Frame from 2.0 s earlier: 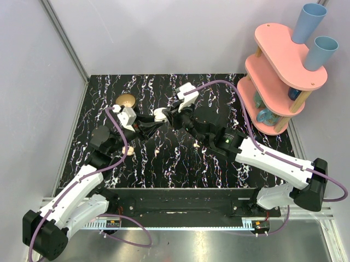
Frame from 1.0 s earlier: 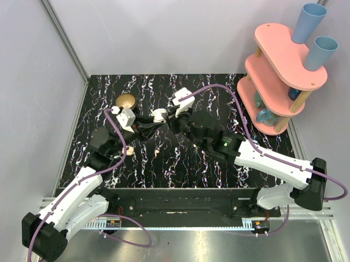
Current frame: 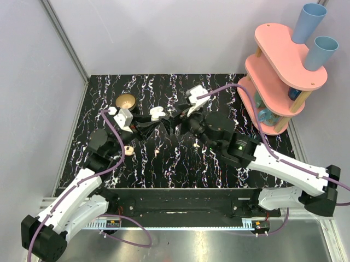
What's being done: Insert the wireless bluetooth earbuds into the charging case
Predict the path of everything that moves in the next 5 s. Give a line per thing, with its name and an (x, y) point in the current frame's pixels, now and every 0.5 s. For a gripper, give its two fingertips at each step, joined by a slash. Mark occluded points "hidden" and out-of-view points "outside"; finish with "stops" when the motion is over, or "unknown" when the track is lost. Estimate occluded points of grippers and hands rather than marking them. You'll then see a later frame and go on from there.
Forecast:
white charging case: (157, 114) (156, 114) (152, 114) (150, 112) (147, 111) (147, 112) (140, 113) (139, 113) (138, 112) stops
left gripper: (154, 116)/(161, 122) (152, 116)/(159, 121) (148, 117)/(156, 121) (146, 116)/(154, 120) (143, 115)/(152, 119) (143, 115)/(151, 120) (136, 116)/(145, 120) (135, 117)/(144, 121) (134, 116)/(143, 120) stops
right gripper: (161, 120)/(166, 116) (177, 108)/(179, 105) (195, 106)/(196, 98) (191, 109)/(193, 102) (185, 113)/(188, 108) (182, 118)/(186, 115) (179, 122)/(182, 116) (177, 113)/(182, 110) (189, 106)/(193, 103) (191, 103)/(196, 102) (183, 105)/(189, 106)

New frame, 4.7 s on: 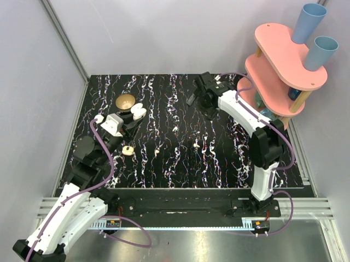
white charging case: (138, 111) (133, 113) (130, 115) (131, 115) (131, 116) (128, 119) stops
left gripper: (135, 115)/(143, 118) (130, 117)/(138, 120) (126, 119)/(135, 122) (127, 120)/(136, 122) (127, 121)/(136, 123) (124, 123)/(133, 126) stops
right gripper: (188, 104)/(193, 104) (178, 106)/(185, 108) (171, 111)/(179, 115) (172, 115)/(181, 121) (174, 112)/(183, 118) (174, 112)/(183, 118) (173, 119)/(181, 124) (173, 124)/(179, 128) (173, 126)/(178, 128) stops

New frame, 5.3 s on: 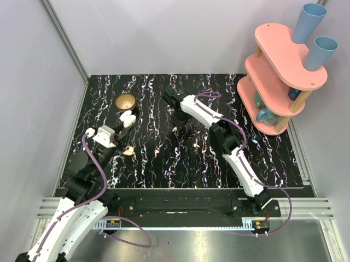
white charging case: (128, 119) (128, 119) (130, 118) (135, 118) (143, 116) (154, 115) (158, 113) (158, 111) stops
white earbud: (175, 129) (174, 128) (177, 127) hidden (190, 95) (183, 92) (176, 94) hidden hidden hidden hidden
left gripper: (125, 123)/(133, 126) (125, 123)/(133, 126) (126, 123)/(135, 126) (131, 122)/(140, 126) (139, 119)/(148, 123) (150, 117)/(158, 122) (154, 115)/(162, 120) (154, 114)/(162, 119) stops
right gripper: (174, 127)/(177, 128) (174, 126)/(177, 128) (176, 124)/(179, 126) (184, 106)/(186, 106) (190, 93)/(191, 90) (184, 90)/(185, 87) (177, 92)/(178, 89) (171, 96)/(172, 94) (165, 101)/(166, 98) (159, 105)/(160, 103) (157, 107)/(158, 105)

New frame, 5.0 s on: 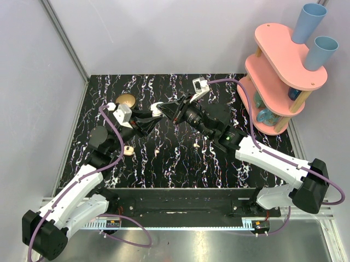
right gripper: (157, 107)/(158, 105) (157, 107)/(158, 104) (157, 106)/(158, 104) (157, 105)/(158, 103) (158, 105)/(159, 103) (156, 105)/(158, 103) (156, 106)/(157, 104) (156, 106)/(157, 104) (155, 107)/(157, 105) (152, 105)/(154, 102) (155, 103)/(157, 98)

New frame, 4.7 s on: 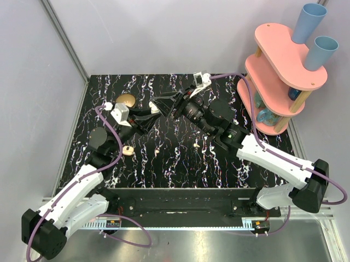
white charging case: (155, 107) (159, 110) (164, 113) (165, 115) (167, 116) (168, 113) (177, 113) (188, 118) (193, 118) (192, 119) (191, 121)
left gripper: (153, 110)/(161, 114) (156, 113)/(164, 117) (159, 115)/(167, 121) (161, 116)/(168, 122) (162, 117)/(169, 123) (164, 113)/(171, 118) (174, 111)/(179, 117) (187, 115)/(190, 121) (191, 115)/(194, 120) (191, 116)/(194, 120) (190, 118)/(191, 122)
right gripper: (152, 103)/(155, 98) (156, 103)/(159, 97) (161, 103)/(162, 97) (161, 104)/(162, 98) (160, 106)/(162, 100) (174, 111)/(174, 103) (196, 111)/(195, 100) (209, 112)/(209, 100) (210, 115)/(210, 102) stops

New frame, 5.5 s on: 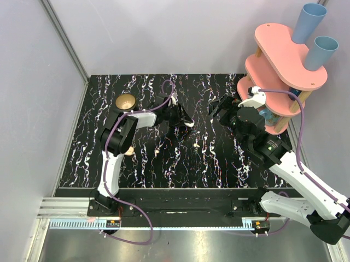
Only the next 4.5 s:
left gripper: (191, 121)/(185, 127) (187, 120)/(180, 126) (174, 119)/(169, 124) (153, 108)/(147, 115) (139, 121)/(132, 128) (131, 139)/(124, 147) (134, 144)/(126, 152) (135, 146)/(126, 153) (135, 144)/(127, 151) (135, 141)/(126, 148)
right gripper: (210, 117)/(210, 104) (210, 117)/(210, 104) (206, 116)/(206, 104) (197, 118)/(198, 107) (181, 125)/(183, 114) (164, 132)/(168, 120) stops

